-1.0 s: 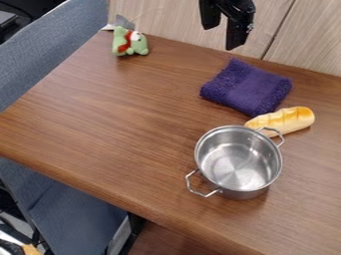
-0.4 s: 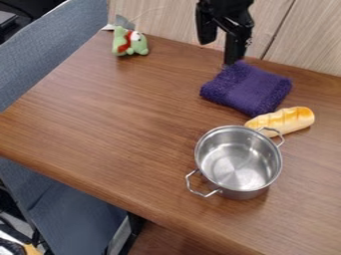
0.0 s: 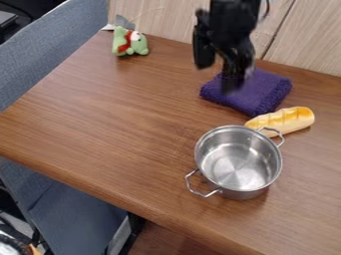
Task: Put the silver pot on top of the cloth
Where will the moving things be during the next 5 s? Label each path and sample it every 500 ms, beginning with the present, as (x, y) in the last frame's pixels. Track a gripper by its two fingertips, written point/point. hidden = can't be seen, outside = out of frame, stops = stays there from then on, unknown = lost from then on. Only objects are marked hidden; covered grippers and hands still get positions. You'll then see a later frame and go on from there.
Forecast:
silver pot: (238, 162) (238, 162) (238, 162) (238, 162) (237, 158) (234, 140) (237, 86) (252, 63) (253, 70) (253, 75) (253, 75)
black robot gripper: (204, 67)/(230, 93) (200, 110)/(221, 139) (201, 129)/(216, 153) (207, 143)/(214, 151) (210, 140)/(216, 145) (209, 122)/(215, 126) (208, 74)/(214, 78) (222, 52)/(228, 56) (224, 60)/(230, 63) (222, 57)/(239, 67) (217, 43)/(241, 57)

